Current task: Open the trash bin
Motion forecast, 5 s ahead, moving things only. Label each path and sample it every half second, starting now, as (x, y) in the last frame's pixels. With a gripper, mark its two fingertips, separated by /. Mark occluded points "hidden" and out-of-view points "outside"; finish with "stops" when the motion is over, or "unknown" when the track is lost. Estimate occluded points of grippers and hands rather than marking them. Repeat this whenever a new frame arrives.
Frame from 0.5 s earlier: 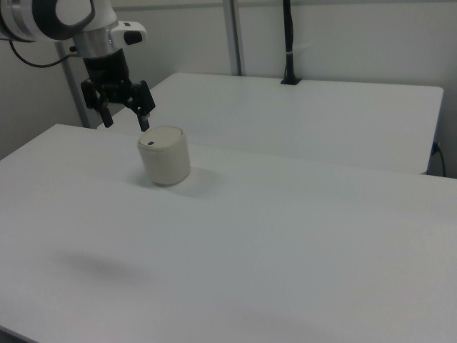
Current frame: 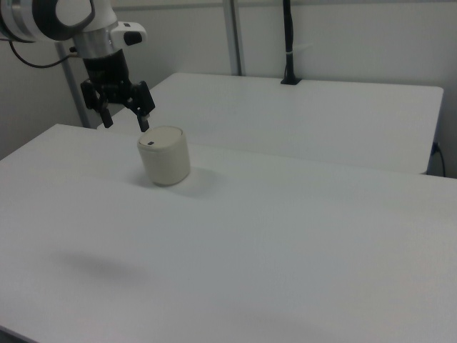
gripper: (145, 130)/(111, 127) (145, 131)/(111, 128) (156, 136)/(124, 136) (148, 124)/(144, 123) (152, 122)/(152, 122) (152, 136)/(152, 136) (154, 140)/(154, 140) (152, 140)/(152, 140) (159, 121)/(159, 121) (145, 112)/(139, 106) (126, 120)/(107, 107)

